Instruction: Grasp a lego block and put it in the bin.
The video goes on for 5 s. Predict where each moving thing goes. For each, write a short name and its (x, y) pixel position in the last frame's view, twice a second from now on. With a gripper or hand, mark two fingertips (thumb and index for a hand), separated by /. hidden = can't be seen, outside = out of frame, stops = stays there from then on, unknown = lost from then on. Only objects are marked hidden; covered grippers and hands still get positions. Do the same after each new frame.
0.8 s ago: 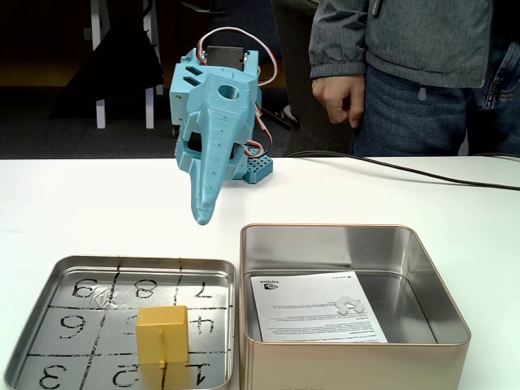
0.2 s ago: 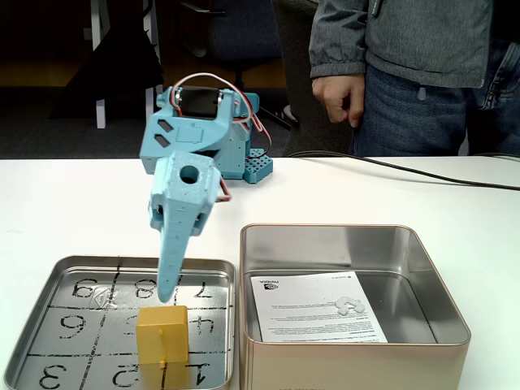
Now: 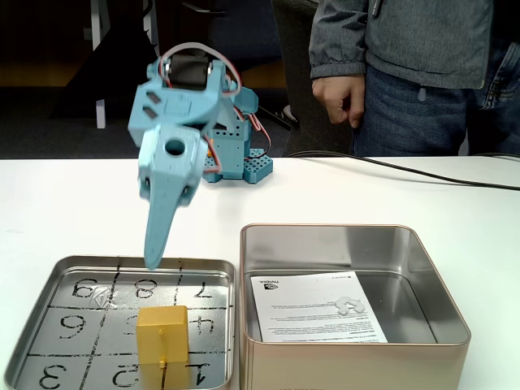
yellow lego block: (162, 335) (162, 335) (162, 335) (162, 335) (164, 336) (229, 306) (335, 255) (310, 305) (290, 311) (296, 321) (298, 323)
white printed paper sheet: (318, 311) (318, 311) (318, 311) (318, 311) (318, 311) (318, 311) (318, 311) (314, 312) (306, 314) stops
light blue robot gripper: (151, 268)/(154, 255) (155, 261)/(160, 249) (159, 300)/(164, 284) (163, 332)/(168, 308) (166, 340)/(169, 316) (233, 305)/(224, 287) (344, 249)/(314, 237) (319, 306)/(299, 290) (299, 319)/(275, 298) (256, 273)/(237, 279) (130, 292)/(133, 287)
person's hand: (355, 128)/(339, 121) (355, 128)/(339, 122) (353, 127)/(337, 121) (351, 126)/(336, 121) (351, 128)/(336, 122) (353, 128)/(336, 122) (354, 128)/(338, 122) (354, 129)/(338, 123) (354, 130)/(339, 124) (354, 129)/(338, 124) (436, 105)/(415, 103)

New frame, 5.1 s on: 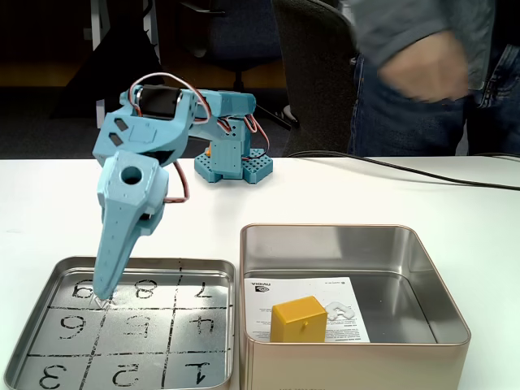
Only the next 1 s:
light blue robot gripper: (102, 299)/(109, 291) (126, 308)/(132, 297) (136, 317)/(141, 305)

